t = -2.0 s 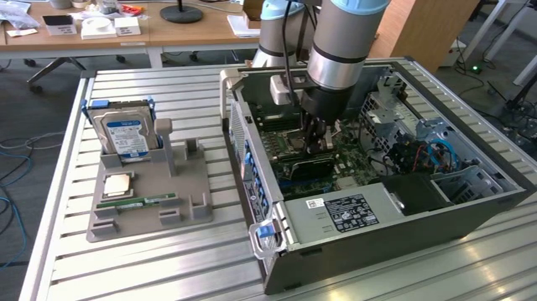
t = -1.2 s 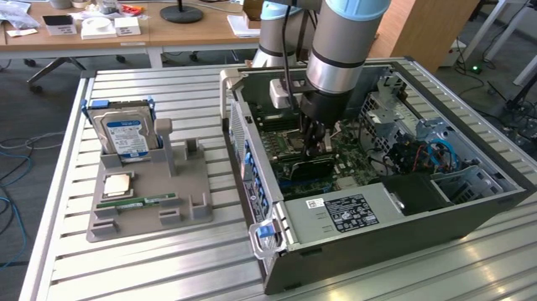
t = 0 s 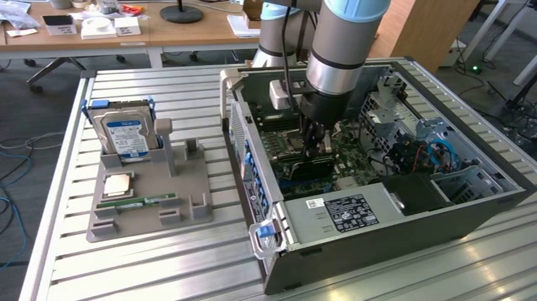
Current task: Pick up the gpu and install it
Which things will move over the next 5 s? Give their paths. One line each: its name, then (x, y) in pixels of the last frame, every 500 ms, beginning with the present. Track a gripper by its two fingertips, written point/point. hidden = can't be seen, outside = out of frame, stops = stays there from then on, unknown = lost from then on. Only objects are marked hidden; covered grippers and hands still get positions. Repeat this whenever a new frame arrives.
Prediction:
gripper: (306, 159)/(306, 159) (306, 159)/(306, 159) (306, 159)/(306, 160) (306, 159)/(306, 160) (306, 160)/(306, 160) (306, 160)/(306, 160) (306, 160)/(306, 160) (307, 157)/(307, 158) (308, 153)/(308, 154) (309, 148)/(309, 148) (311, 143)/(311, 143)

